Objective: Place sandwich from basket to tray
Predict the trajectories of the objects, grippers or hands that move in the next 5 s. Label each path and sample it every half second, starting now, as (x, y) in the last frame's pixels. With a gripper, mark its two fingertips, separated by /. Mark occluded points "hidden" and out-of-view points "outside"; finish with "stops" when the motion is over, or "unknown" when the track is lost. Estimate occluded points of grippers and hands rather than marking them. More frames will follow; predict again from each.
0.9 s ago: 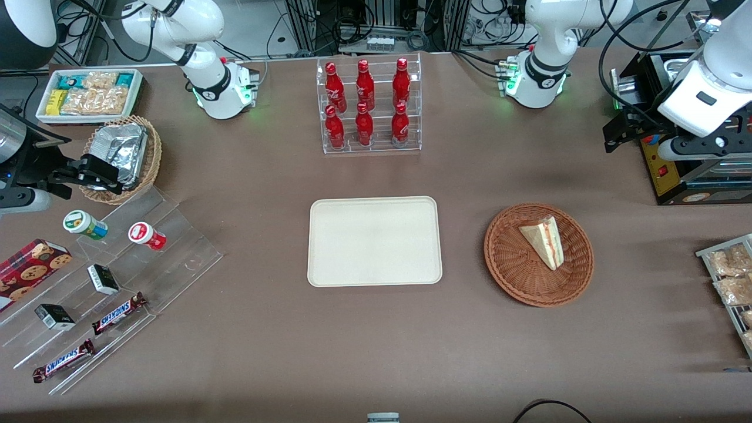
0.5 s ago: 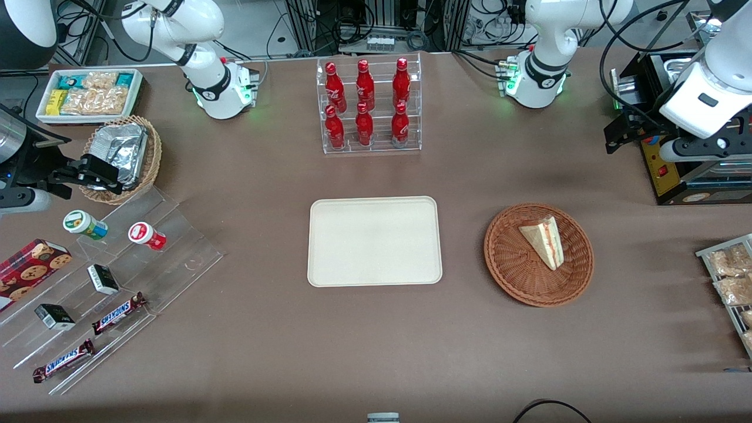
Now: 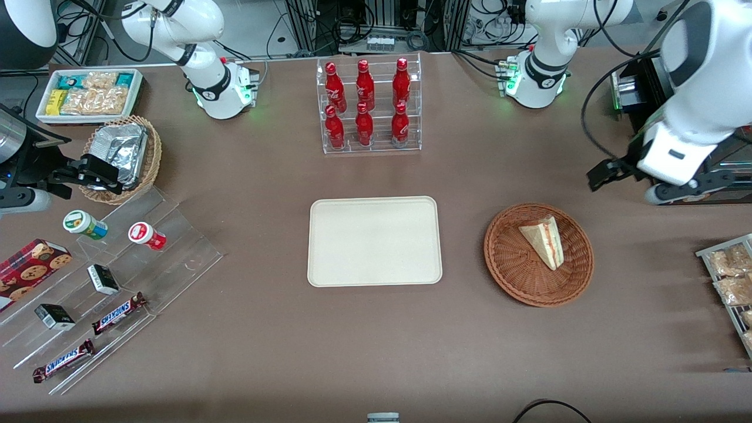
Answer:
triangular sandwich: (544, 241) (544, 241) (544, 241) (544, 241) (544, 241) (544, 241) (544, 241) (553, 236) (555, 228) (522, 219) (471, 212)
gripper: (593, 187)/(633, 177) (555, 205)/(589, 189) (544, 213)/(575, 198) (541, 229)/(570, 214) (541, 233)/(568, 217) (537, 234)/(563, 219) (542, 234)/(552, 227) (549, 228)/(554, 225) (562, 214)/(567, 211) (522, 203)/(527, 201) (472, 194)/(478, 193)

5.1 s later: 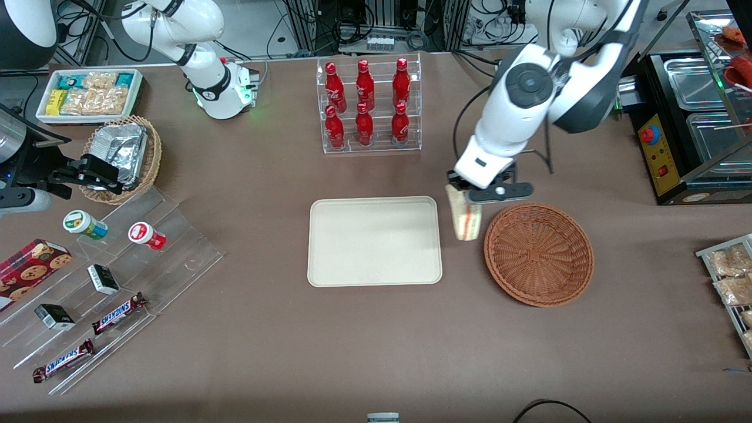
triangular sandwich: (464, 211) (431, 213) (419, 220) (412, 224) (405, 226) (401, 230) (401, 238) stops
gripper: (465, 194)/(471, 194) (431, 195)/(437, 195) (419, 204)/(424, 204) (411, 207)/(416, 206) (408, 211)/(413, 211) (403, 217)/(408, 217) (402, 229)/(407, 228) (395, 231)/(415, 231) (402, 231)/(435, 226) (420, 236)/(455, 227) (460, 238)/(499, 224)

